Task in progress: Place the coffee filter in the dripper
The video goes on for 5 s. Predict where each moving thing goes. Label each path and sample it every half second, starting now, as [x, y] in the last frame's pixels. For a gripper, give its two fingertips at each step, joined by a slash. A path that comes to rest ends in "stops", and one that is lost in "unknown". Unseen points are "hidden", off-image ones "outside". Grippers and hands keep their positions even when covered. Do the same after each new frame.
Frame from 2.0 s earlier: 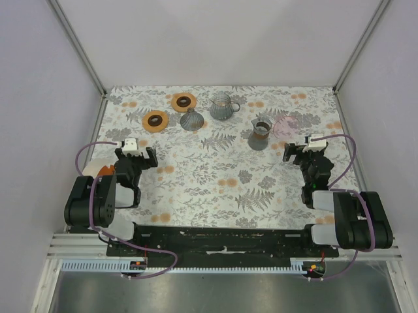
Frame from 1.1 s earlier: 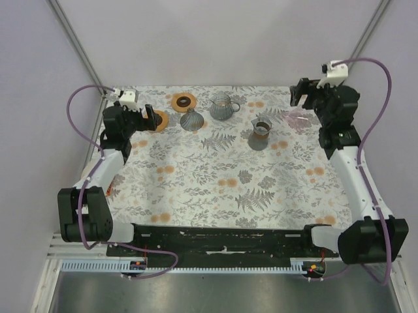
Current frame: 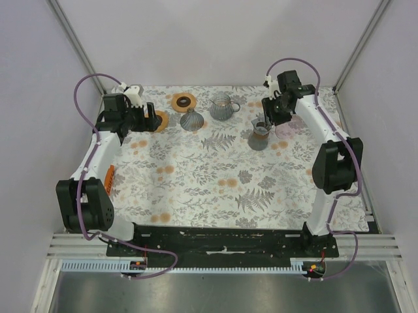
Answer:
glass carafe: [259, 134] [249, 142] [238, 152] stops
wooden ring holder: [155, 121] [155, 121] [155, 121] [155, 121] [155, 121] [155, 121] [155, 121] [159, 121] [170, 121] [188, 121] [192, 121]
left gripper: [151, 103]/[142, 106] [151, 103]/[142, 106] [151, 103]/[142, 106] [151, 104]/[142, 107] [152, 108]/[144, 110] [154, 115]/[147, 115] [155, 121]/[149, 119] [157, 120]/[151, 118] [166, 118]/[162, 119] [183, 116]/[181, 120] [185, 112]/[183, 120]
right gripper: [266, 125]/[272, 126] [258, 132]/[262, 132] [245, 140]/[249, 139] [239, 139]/[245, 139] [242, 139]/[249, 139] [248, 141]/[255, 140] [254, 143]/[261, 141] [255, 142]/[263, 140] [236, 135]/[246, 125] [201, 122]/[212, 97] [197, 118]/[200, 100]

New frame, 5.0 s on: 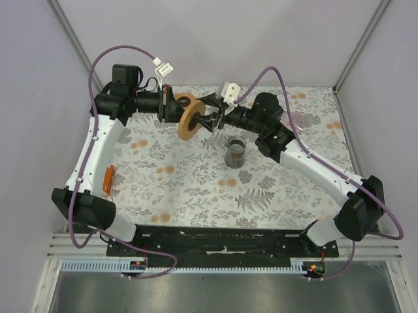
wooden ring holder: [191, 121] [194, 120] [239, 137] [241, 138] [239, 140] stops
pink transparent dripper: [291, 123] hidden [289, 127] [290, 126] [291, 126] [291, 126] [292, 126] [293, 126] [294, 125] [296, 117] [260, 77]
left gripper: [185, 113]/[183, 120] [184, 103]/[181, 120] [177, 114]/[165, 119] [175, 122]/[163, 127] [173, 127]/[161, 131] [173, 128]/[161, 132] [173, 128]/[162, 132] [173, 129]/[162, 132] [174, 129]/[163, 132] [173, 128]/[162, 130] [176, 114]/[164, 120]
right gripper: [197, 118]/[200, 99] [198, 117]/[205, 103] [245, 135]/[254, 138] [246, 136]/[254, 136] [243, 138]/[250, 133] [242, 138]/[250, 132] [249, 134]/[258, 130] [263, 126]/[273, 126] [277, 120]/[287, 123] [283, 116]/[289, 118] [252, 94]/[259, 91]

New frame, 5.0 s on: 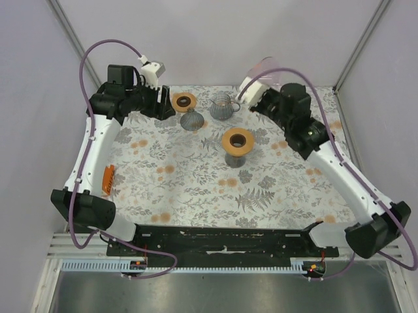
pink transparent dripper: [265, 74] [220, 112] [202, 123] [204, 120] [216, 121] [231, 125] [236, 130] [235, 133] [236, 131] [238, 125] [237, 124]
left gripper: [174, 114]/[162, 119] [193, 116]/[180, 123] [194, 118]/[186, 124] [195, 117]/[190, 120] [205, 120]/[201, 122] [221, 127]/[217, 128] [226, 133]/[223, 133] [226, 136]/[222, 137] [226, 134]/[222, 134] [229, 128]/[225, 128] [230, 125]/[224, 126]
right gripper: [256, 91]/[263, 87] [220, 126]/[226, 120] [201, 141]/[212, 127] [213, 115]/[228, 125] [222, 104]/[235, 120] [241, 119]/[247, 125] [248, 129]/[251, 129] [247, 132]/[251, 131] [246, 128]/[250, 128] [247, 123]/[251, 123] [247, 120]/[251, 120]

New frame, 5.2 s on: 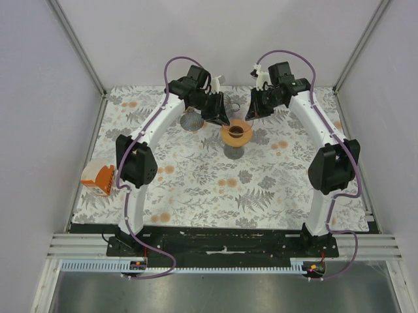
orange coffee filter pack: [98, 178] [98, 178] [98, 178] [98, 178] [99, 178] [100, 178] [101, 178] [128, 175] [156, 173] [174, 171] [172, 171]
left gripper: [230, 124]/[223, 125] [229, 122]/[222, 123] [230, 118]/[220, 118] [220, 109]/[210, 109] [185, 122]/[175, 123] [142, 141]/[135, 144] [99, 161]/[95, 164] [123, 160]/[117, 164] [150, 158]/[143, 162] [169, 157]/[161, 161] [168, 157]/[160, 162]
right gripper: [246, 119]/[251, 119] [244, 119]/[250, 118] [239, 123]/[249, 123] [240, 116]/[251, 115] [239, 114]/[250, 115] [236, 114]/[247, 119] [233, 115]/[244, 123] [222, 130]/[229, 130] [210, 147]/[213, 138] [201, 158]/[202, 144] [197, 156]/[200, 147]

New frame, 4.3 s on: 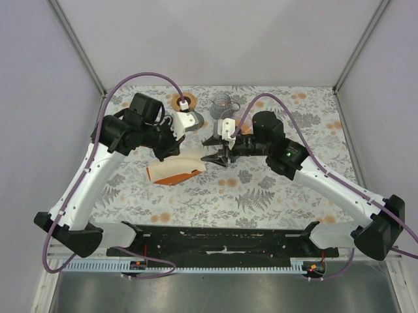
orange coffee filter pack: [175, 171] [173, 171] [171, 171] [169, 173] [172, 180] [172, 182] [173, 180] [173, 179] [174, 179] stops
white paper coffee filter: [181, 162] [177, 164] [174, 165] [171, 168] [172, 175] [173, 176] [174, 175] [174, 174] [176, 175] stops
left gripper: [169, 156]/[161, 161] [168, 157]/[161, 162] [167, 158]/[160, 162] [166, 160]/[160, 164] [172, 167]/[164, 169] [174, 167]/[165, 169] [171, 168]/[162, 169] [166, 169]/[156, 170] [161, 169]/[152, 171] [160, 168]/[152, 170] [159, 166]/[152, 170]
right gripper: [202, 158]/[202, 143] [198, 157]/[201, 146] [195, 155]/[199, 149] [194, 158]/[198, 155] [194, 170]/[197, 162] [193, 172]/[196, 167] [192, 173]/[195, 170] [193, 174]/[196, 171] [194, 176]/[197, 173] [198, 178]/[200, 175] [201, 180]/[203, 177]

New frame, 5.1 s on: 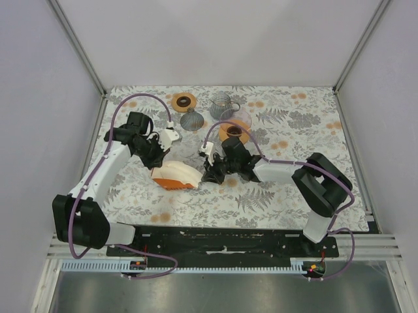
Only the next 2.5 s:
orange coffee filter pack: [176, 176] [173, 170] [171, 165] [169, 161] [166, 162] [163, 162]
white paper coffee filter: [178, 173] [186, 164] [193, 156] [199, 146] [203, 133] [206, 123]
left gripper: [159, 166]/[152, 170] [159, 162]/[151, 166] [159, 157]/[151, 162] [163, 153]/[155, 153] [176, 148]/[168, 136] [187, 144]/[178, 121]
right gripper: [202, 180]/[204, 177] [208, 172]/[210, 169] [214, 163]/[216, 160] [218, 155]/[221, 152] [221, 146]/[224, 143] [223, 138]/[226, 135]

